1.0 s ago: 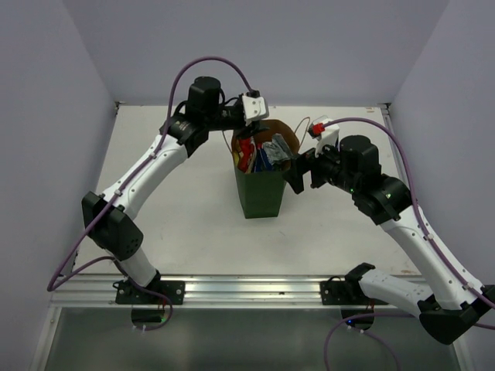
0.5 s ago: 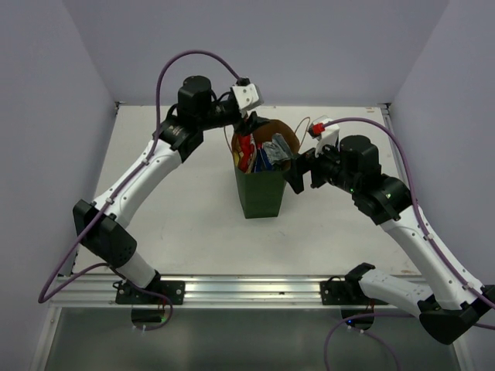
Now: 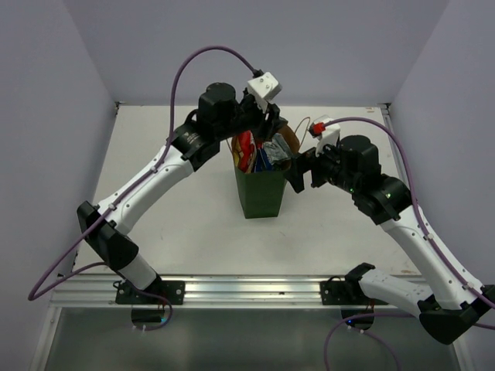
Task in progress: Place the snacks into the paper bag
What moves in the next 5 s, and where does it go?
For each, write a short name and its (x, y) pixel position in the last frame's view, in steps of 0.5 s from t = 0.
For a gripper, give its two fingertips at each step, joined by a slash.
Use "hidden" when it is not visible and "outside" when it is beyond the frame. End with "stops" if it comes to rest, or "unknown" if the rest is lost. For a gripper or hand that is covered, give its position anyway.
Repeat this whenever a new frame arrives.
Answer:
robot's left gripper: (276, 108)/(287, 121) (280, 127)/(291, 131) (279, 134)/(287, 135) (279, 135)/(282, 136) (265, 137)/(265, 137) (272, 133)/(281, 134) (267, 136)/(274, 137) (264, 129)/(274, 130) (249, 87)/(269, 92) (175, 99)/(212, 104) (125, 138)/(163, 134)
robot's right gripper: (285, 173)/(310, 158) (285, 173)/(310, 159) (286, 172)/(312, 158) (286, 172)/(312, 158) (286, 172)/(312, 158) (286, 172)/(312, 158) (286, 172)/(312, 158) (286, 172)/(312, 158) (290, 170)/(316, 156) (329, 150)/(365, 145) (371, 153)/(410, 160)

